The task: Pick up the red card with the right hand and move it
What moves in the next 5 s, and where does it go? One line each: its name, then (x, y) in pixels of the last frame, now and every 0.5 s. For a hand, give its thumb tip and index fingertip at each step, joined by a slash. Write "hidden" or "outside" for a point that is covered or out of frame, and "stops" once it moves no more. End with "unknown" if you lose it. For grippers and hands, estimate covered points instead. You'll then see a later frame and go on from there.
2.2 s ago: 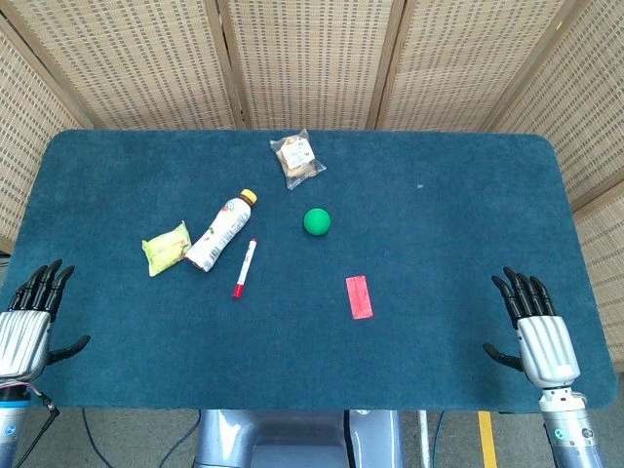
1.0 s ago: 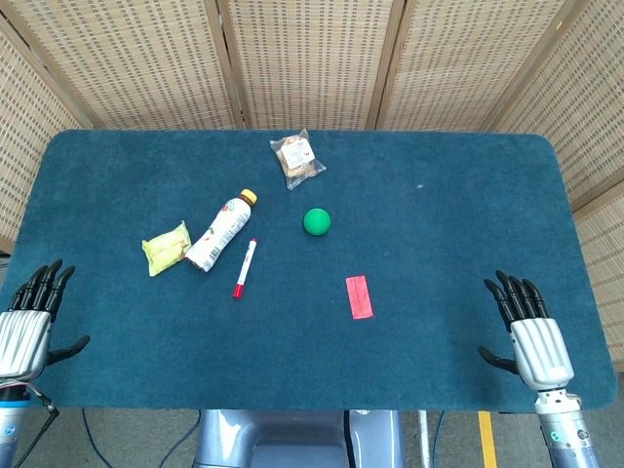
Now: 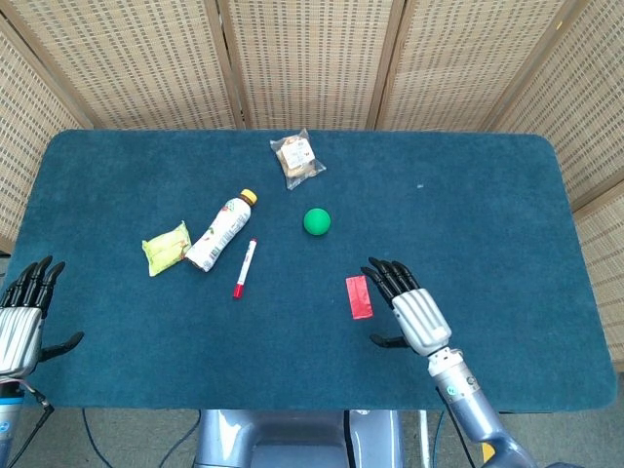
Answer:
right robot hand: (371, 336)/(362, 268) (355, 332)/(349, 265) (355, 328)/(349, 264) (358, 325)/(352, 264) (361, 322)/(356, 263) (363, 317)/(359, 260) (366, 295)/(361, 248) (365, 309)/(361, 253) (358, 319)/(354, 260) (357, 316)/(352, 262) (357, 309)/(352, 263)

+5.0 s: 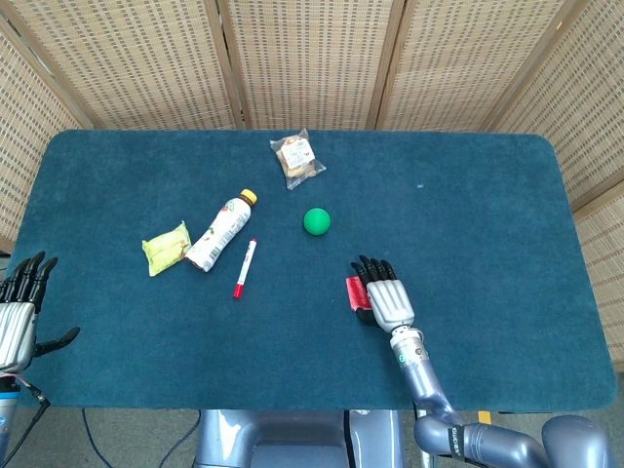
right robot hand: (357, 309)/(352, 263) (362, 317)/(362, 304) (361, 316)/(361, 305) (359, 312)/(357, 301) (359, 310)/(357, 303) (359, 309)/(358, 304) (359, 308)/(357, 302) (358, 307)/(356, 301) (357, 307)/(355, 302) (352, 299)/(349, 296) (351, 283)/(349, 280)

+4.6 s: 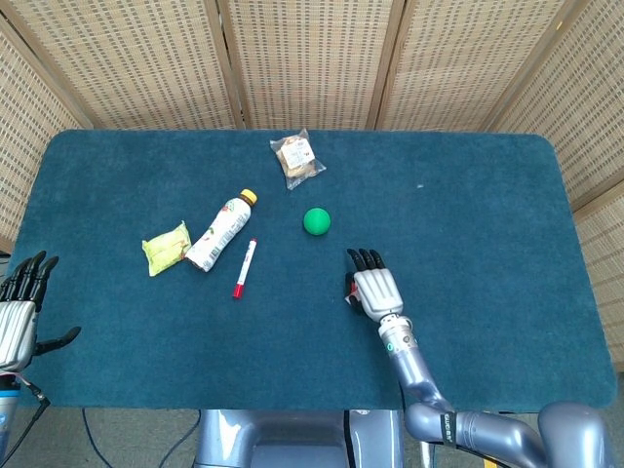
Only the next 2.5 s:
red card: (356, 291) (355, 284) (359, 267) (367, 262) (375, 294) (374, 330)
right robot hand: (351, 297)/(348, 294) (351, 279)/(349, 276) (356, 267)/(355, 264) (367, 264)/(366, 260) (381, 292)/(380, 289) (385, 328)/(385, 324)

